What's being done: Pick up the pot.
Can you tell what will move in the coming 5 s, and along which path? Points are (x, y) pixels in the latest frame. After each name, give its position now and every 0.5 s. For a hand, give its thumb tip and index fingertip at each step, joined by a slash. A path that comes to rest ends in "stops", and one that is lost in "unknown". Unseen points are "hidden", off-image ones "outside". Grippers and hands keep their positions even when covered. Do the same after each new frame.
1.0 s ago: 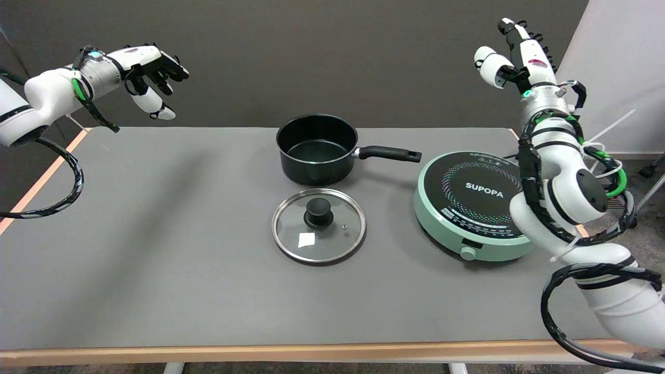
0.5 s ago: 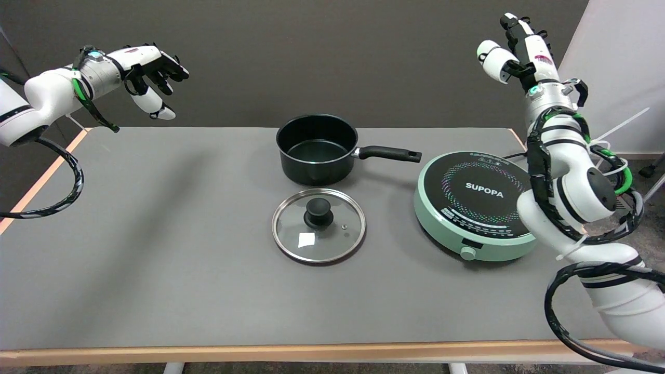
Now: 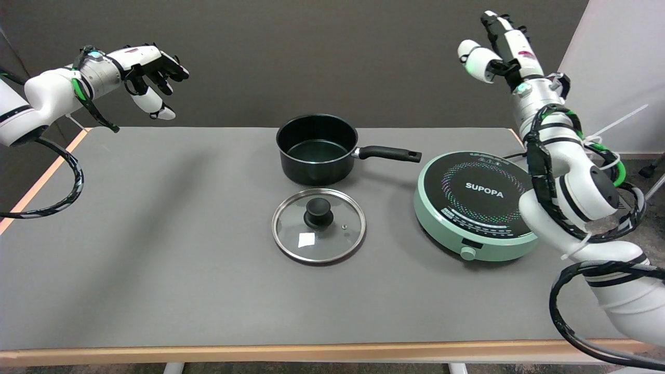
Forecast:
right robot hand: (462, 47)/(483, 17) (407, 76)/(428, 22) (359, 153)/(386, 53) (363, 162)/(374, 68) (366, 172)/(363, 83) (368, 180)/(356, 98) (369, 182)/(359, 106) (370, 185)/(363, 114) (367, 189)/(363, 118) (365, 195)/(362, 124) (365, 188)/(361, 128)

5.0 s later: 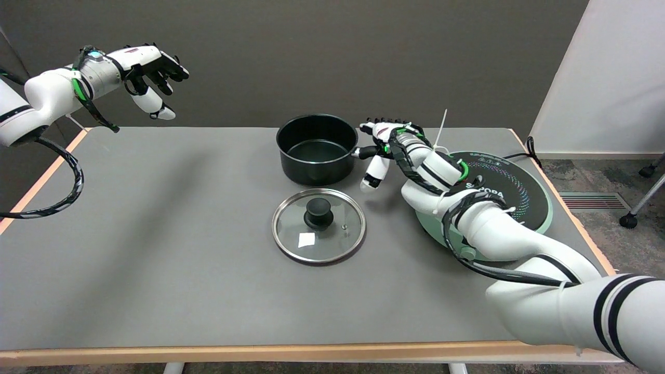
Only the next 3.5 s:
black saucepan: (323, 151) (323, 151) (323, 151) (324, 150) (326, 149) (326, 147) (326, 141) (326, 129)
right robot hand: (365, 188)/(361, 128) (363, 185)/(364, 137) (359, 185)/(366, 144) (360, 193)/(368, 150) (365, 197)/(372, 155) (367, 185)/(372, 155) (366, 171)/(373, 151) (368, 162)/(376, 141)

